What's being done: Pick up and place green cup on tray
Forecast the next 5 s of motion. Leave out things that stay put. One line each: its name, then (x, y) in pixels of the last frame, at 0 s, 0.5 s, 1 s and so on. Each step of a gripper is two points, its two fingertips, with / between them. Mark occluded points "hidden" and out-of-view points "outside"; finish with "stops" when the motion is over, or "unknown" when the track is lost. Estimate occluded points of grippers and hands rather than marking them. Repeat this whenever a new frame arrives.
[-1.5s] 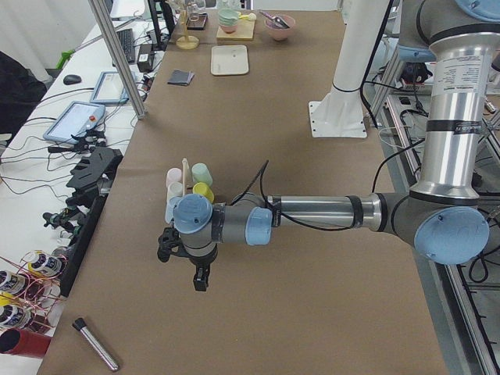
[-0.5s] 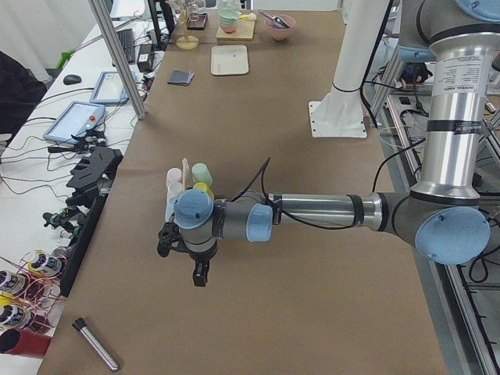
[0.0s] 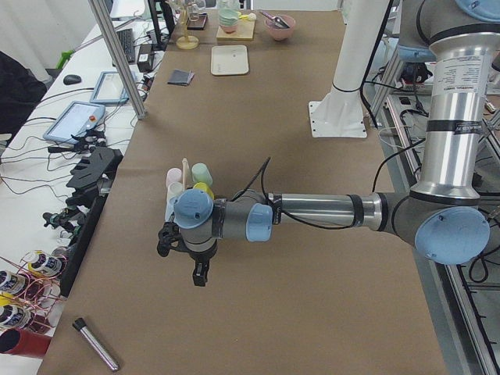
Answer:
robot's left gripper: (204, 280)/(210, 251) (204, 279)/(209, 250) (203, 278)/(209, 250) (202, 277)/(209, 249) (201, 275)/(208, 246) (199, 256)/(207, 228) (202, 213)/(213, 190) (202, 183)/(221, 169) (196, 167)/(220, 170) (205, 153)/(225, 165) (209, 142)/(224, 160)
robot's right gripper: (242, 8)/(243, 1) (241, 9)/(243, 1) (235, 15)/(235, 8) (222, 17)/(224, 13) (224, 26)/(226, 22) (234, 32)/(236, 28) (240, 41)/(240, 38) (243, 46)/(243, 43) (241, 47)/(240, 45) stops

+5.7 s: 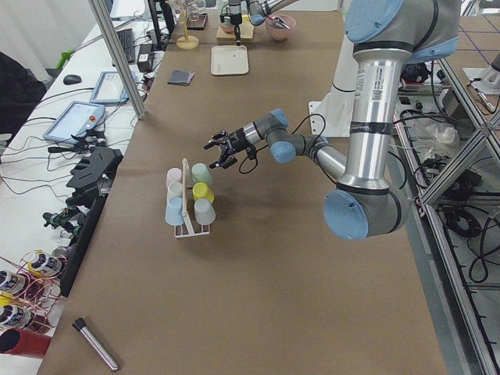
green cup: (202, 174) (202, 174) (202, 174) (202, 174) (202, 174) (202, 174) (202, 174) (201, 174) (200, 171) (199, 168) (198, 164)
cream rectangular tray: (230, 60) (230, 60) (230, 60) (230, 60) (230, 61) (222, 66) (215, 71) (211, 78) (225, 96) (236, 111) (237, 113)
robot's left gripper: (204, 151)/(208, 168) (203, 158)/(207, 175) (203, 166)/(207, 183) (201, 168)/(205, 184) (201, 172)/(205, 188) (200, 171)/(204, 186) (199, 169)/(203, 184) (199, 170)/(203, 185) (198, 171)/(200, 183) (197, 166)/(199, 178) (197, 163)/(199, 175)
robot's right gripper: (238, 46)/(238, 45) (238, 46)/(238, 45) (239, 46)/(238, 45) (239, 47)/(238, 46) (238, 47)/(238, 46) (235, 46)/(235, 46) (230, 48)/(230, 48) (226, 63)/(226, 63) (238, 82)/(238, 82) (247, 91)/(247, 91) (246, 93)/(246, 92)

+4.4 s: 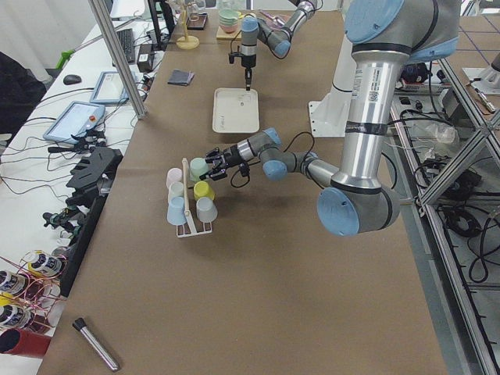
green cup: (199, 170) (198, 165) (198, 158) (199, 146) (203, 138) (208, 134) (219, 129) (228, 120) (231, 105) (231, 100) (229, 101)
robot's left gripper: (198, 168)/(200, 179) (197, 164)/(199, 176) (196, 157)/(198, 169) (197, 146)/(198, 159) (200, 128)/(201, 144) (205, 125)/(209, 140) (213, 123)/(222, 131) (223, 118)/(234, 118) (225, 105)/(236, 101) stops
robot's right gripper: (246, 91)/(246, 91) (246, 92)/(246, 92) (245, 95)/(245, 94) (244, 96)/(244, 95) (245, 97)/(245, 96) (245, 97)/(245, 96) (241, 95)/(242, 90) (229, 77)/(231, 70) (221, 55)/(223, 47) (225, 32)/(225, 24) (238, 13)/(238, 5)

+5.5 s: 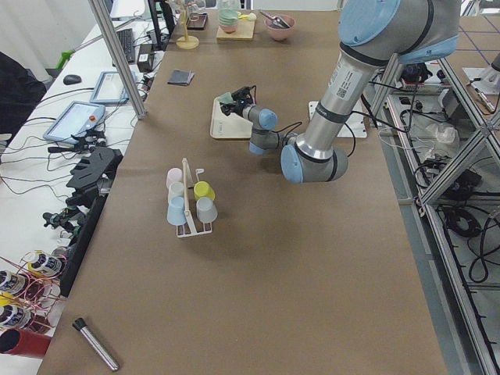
green cup: (227, 101) (228, 102) (229, 102) (230, 103) (231, 104) (232, 105) (232, 107) stops
robot's left gripper: (221, 104)/(231, 98) (219, 105)/(229, 100) (220, 107)/(230, 102) (224, 105)/(234, 99) (226, 103)/(236, 98) (226, 106)/(236, 101) (227, 109)/(237, 103) stops

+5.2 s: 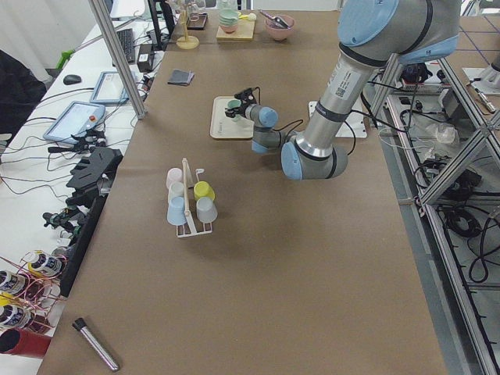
robot's left gripper: (226, 107)/(240, 100) (219, 91)/(234, 84) (203, 83)/(217, 76) (194, 90)/(208, 85) (191, 126)/(199, 117) (179, 159)/(181, 140) (174, 195)/(175, 172) (183, 232)/(187, 206) (207, 274)/(210, 245) (222, 286)/(224, 256) (223, 286)/(224, 256)

